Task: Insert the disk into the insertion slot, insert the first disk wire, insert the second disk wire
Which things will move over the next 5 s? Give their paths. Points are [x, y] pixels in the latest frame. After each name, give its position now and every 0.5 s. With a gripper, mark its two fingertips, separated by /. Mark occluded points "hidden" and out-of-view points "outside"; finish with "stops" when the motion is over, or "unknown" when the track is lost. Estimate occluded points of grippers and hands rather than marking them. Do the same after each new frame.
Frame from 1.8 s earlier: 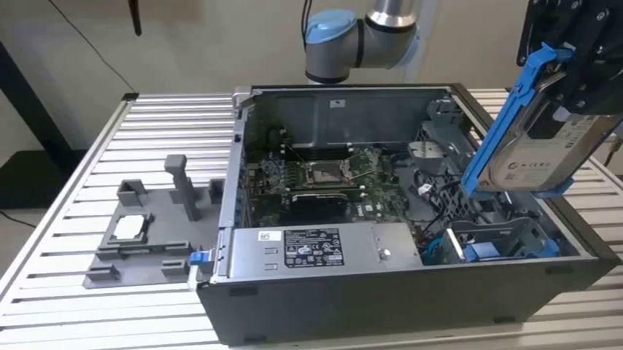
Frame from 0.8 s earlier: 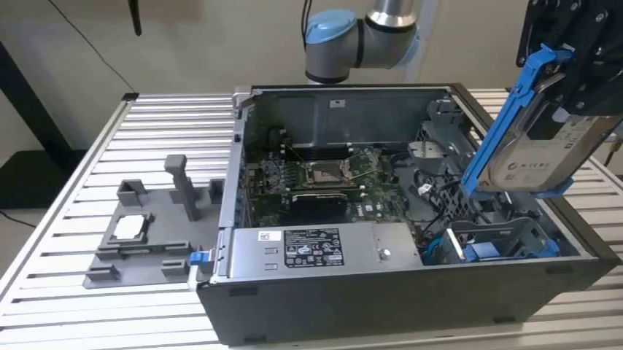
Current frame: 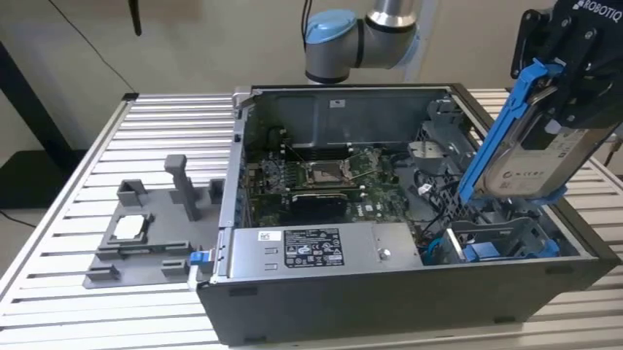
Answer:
hard disk in blue caddy: [546, 136] [542, 142] [539, 148] [537, 153] [534, 159] [534, 164] [533, 169] [533, 175] [532, 180] [531, 185] [530, 188]
gripper: [517, 133]/[530, 147] [514, 138]/[527, 152] [511, 143]/[524, 157] [508, 148]/[520, 163] [505, 152]/[518, 167] [505, 157]/[517, 172] [504, 162]/[517, 177] [504, 168]/[517, 184] [505, 172]/[517, 187] [505, 176]/[518, 191] [504, 179]/[516, 195]

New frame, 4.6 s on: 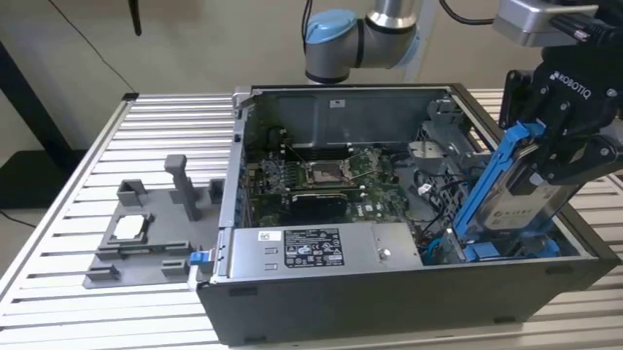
hard disk in blue caddy: [531, 186] [530, 188] [529, 191] [528, 194] [524, 200] [521, 206] [515, 213] [510, 221] [505, 228] [496, 241] [480, 265]
gripper: [505, 176]/[517, 192] [504, 179]/[516, 195] [505, 181]/[518, 197] [503, 184]/[515, 200] [500, 189]/[512, 204] [496, 194]/[508, 210] [493, 199]/[504, 215] stops

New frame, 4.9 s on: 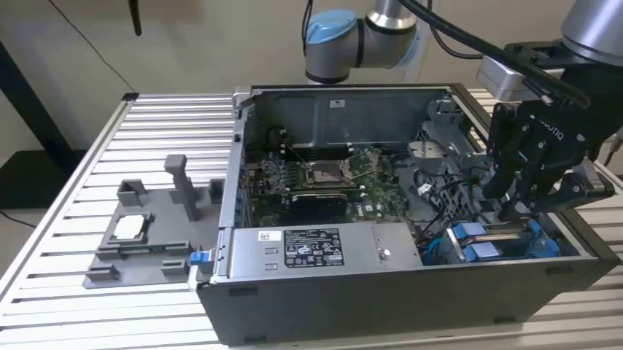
gripper: [491, 197]/[506, 218] [491, 197]/[506, 218] [495, 196]/[510, 216] [501, 193]/[517, 213] [506, 188]/[521, 209] [510, 184]/[526, 204] [510, 178]/[525, 198] [514, 174]/[530, 193] stops

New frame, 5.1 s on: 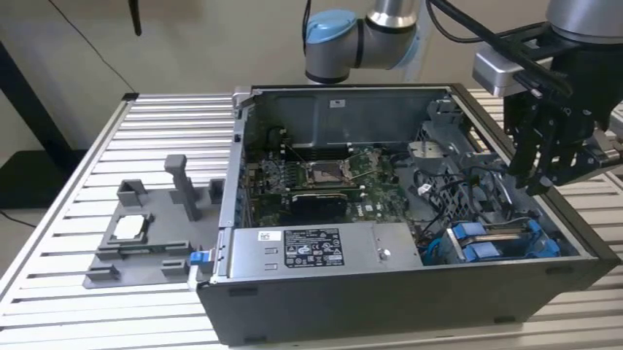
gripper: [517, 173]/[534, 192] [519, 173]/[536, 192] [519, 173]/[536, 192] [522, 177]/[533, 189] [526, 180]/[531, 186] [526, 180]/[531, 186] [524, 183]/[529, 188] [523, 187]/[528, 193] [521, 191]/[526, 197] [518, 195]/[523, 201] [516, 198]/[520, 204]

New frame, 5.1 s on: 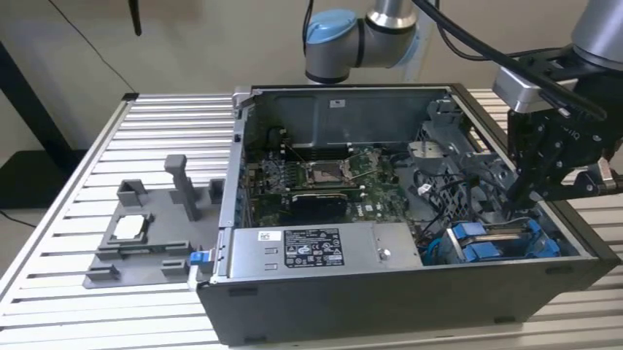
gripper: [515, 199]/[520, 205] [515, 202]/[520, 208] [516, 202]/[521, 208] [518, 203]/[523, 209] [520, 206]/[525, 213] [520, 209]/[525, 215] [517, 212]/[522, 218] stops

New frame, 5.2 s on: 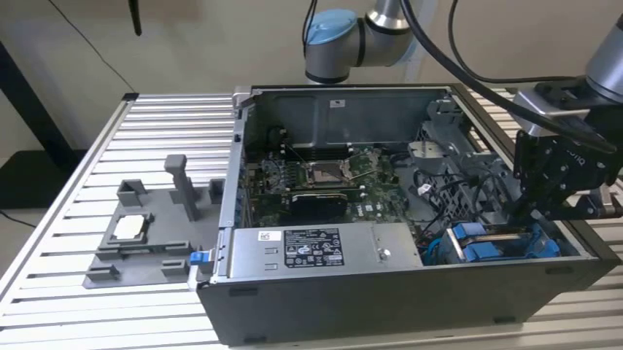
gripper: [517, 216]/[521, 222] [516, 216]/[521, 222] [515, 215]/[519, 221] [514, 216]/[518, 222] [514, 217]/[519, 223] [514, 219]/[518, 225] [512, 221]/[516, 227] [512, 221]/[516, 227] [511, 217]/[519, 228] [519, 207]/[527, 218] [528, 194]/[537, 205]

